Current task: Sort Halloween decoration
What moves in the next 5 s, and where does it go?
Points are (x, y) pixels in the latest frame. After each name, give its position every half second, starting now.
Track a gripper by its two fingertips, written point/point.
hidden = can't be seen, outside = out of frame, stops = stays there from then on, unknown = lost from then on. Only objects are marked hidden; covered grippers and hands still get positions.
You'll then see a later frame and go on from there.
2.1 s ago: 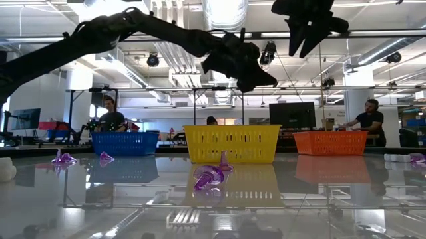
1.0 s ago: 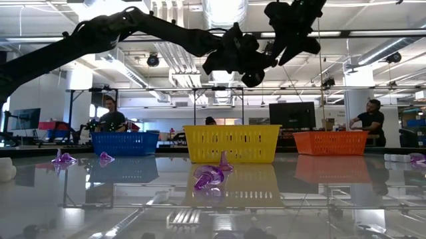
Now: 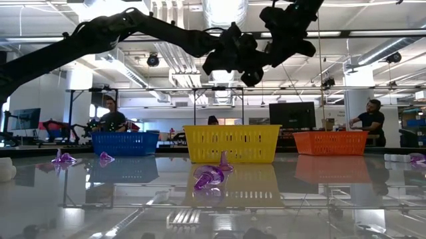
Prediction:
small dark purple trinket: (270, 61) (271, 62) (277, 63) (304, 76) (324, 106) (331, 121) (331, 124) hidden hidden hidden hidden
robot's left gripper: (272, 54)/(272, 54) (271, 54)/(271, 54) (272, 57)/(270, 53) (266, 62)/(263, 56) (255, 50)/(254, 48) (239, 57)/(238, 55) (236, 60)/(235, 58) (229, 62)/(228, 60) (200, 62)/(199, 59) (192, 48)/(192, 46) (183, 19)/(183, 16)
robot's right gripper: (270, 65)/(272, 67) (270, 66)/(271, 67) (276, 67)/(278, 68) (306, 78)/(307, 78) (324, 111)/(325, 112) (335, 126)/(338, 126) (330, 126)/(334, 125) (330, 126)/(335, 126) (327, 125)/(333, 126) (319, 97)/(324, 98) (329, 73)/(334, 78)

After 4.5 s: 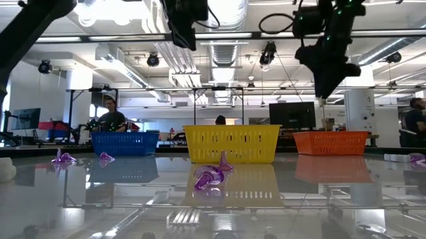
robot's left gripper: (192, 48)/(192, 46) (183, 19)/(183, 16) (151, 2)/outside (104, 20)/(102, 17) (116, 52)/(115, 51) (107, 49)/(105, 48) (106, 31)/(105, 30) stops
robot's right gripper: (319, 97)/(324, 98) (329, 73)/(334, 78) (357, 54)/(362, 61) (375, 62)/(379, 68) (376, 89)/(379, 93) outside outside outside outside outside (350, 96)/(350, 97)

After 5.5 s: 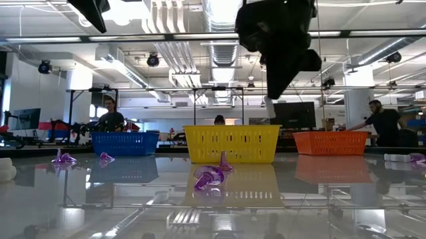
white plastic Halloween toy: (270, 106) (253, 108) (251, 109) (251, 111) hidden hidden hidden hidden hidden hidden hidden
robot's left gripper: (104, 32)/(103, 31) (104, 32)/(103, 31) (104, 33)/(102, 31) (105, 33)/(102, 30) (100, 34)/(98, 30) (85, 34)/(83, 28) (42, 52)/(35, 42) outside outside outside outside
robot's right gripper: (275, 97)/(275, 97) (257, 100)/(258, 100) (255, 101)/(256, 102) (254, 103)/(254, 103) (253, 105)/(253, 105) (252, 106)/(253, 106) (249, 101)/(249, 101) (243, 95)/(243, 95) (245, 93)/(246, 94) (256, 91)/(257, 92) (256, 89)/(256, 89)

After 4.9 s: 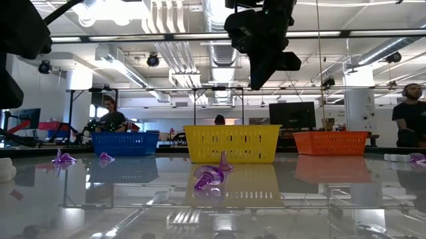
translucent purple spinning top: hidden hidden hidden hidden hidden (85, 56) (93, 56) (99, 57) (104, 56) (117, 51) (149, 37)
robot's left gripper: outside outside outside outside outside (70, 52)/(70, 52) (90, 51)/(90, 51) (95, 53)/(95, 53) (98, 51)/(98, 51) (113, 45)/(113, 45) (146, 33)/(146, 33)
robot's right gripper: (256, 89)/(256, 89) (256, 89)/(256, 89) (256, 89)/(256, 89) (262, 86)/(262, 87) (275, 56)/(276, 57) (276, 64)/(276, 64) (270, 74)/(271, 74) (267, 77)/(268, 78) (262, 76)/(267, 80) (257, 73)/(266, 84) (242, 78)/(254, 85)

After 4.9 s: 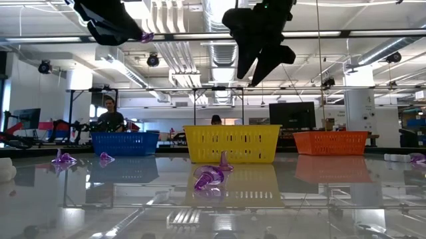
translucent purple spinning top: (146, 37) (158, 36) (167, 33) (173, 29) (180, 25) (180, 25) (181, 26) (182, 27) (200, 48) (232, 79) (266, 100)
robot's left gripper: (142, 34)/(142, 34) (158, 28)/(158, 28) (163, 30)/(163, 30) (172, 20)/(172, 20) (177, 22)/(177, 22) (177, 23)/(177, 23) (178, 24)/(178, 24) (178, 25)/(178, 25) (176, 29)/(176, 29) (165, 44)/(165, 41) (159, 51)/(158, 48)
robot's right gripper: (242, 78)/(254, 85) (221, 68)/(232, 81) (187, 20)/(193, 44) (177, 5)/(181, 30) (175, 11)/(178, 30) (176, 17)/(178, 27) (179, 25)/(179, 26) (180, 26)/(180, 27) (190, 40)/(190, 40) (233, 80)/(233, 80) (264, 99)/(264, 99)

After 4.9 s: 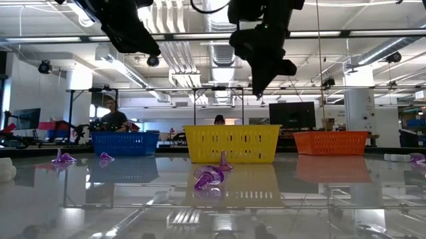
translucent purple spinning top: (258, 96) (287, 114) (306, 122) (324, 129) hidden hidden hidden hidden hidden hidden hidden
robot's left gripper: (160, 52)/(158, 48) (159, 50)/(158, 47) (152, 47)/(152, 45) (145, 57)/(145, 56) (145, 61)/(146, 60) (145, 62)/(147, 61) (145, 62)/(147, 62) (138, 66)/(139, 64) (110, 66)/(110, 61) (93, 83)/(89, 78) (56, 90)/(43, 84)
robot's right gripper: (257, 95)/(257, 95) (285, 114)/(286, 114) (302, 118)/(302, 118) (328, 125)/(328, 125) (330, 135)/(330, 135) (321, 132)/(322, 131) (326, 131)/(328, 130) (326, 131)/(329, 130) (306, 112)/(310, 112) (298, 93)/(302, 94) (288, 76)/(293, 79)

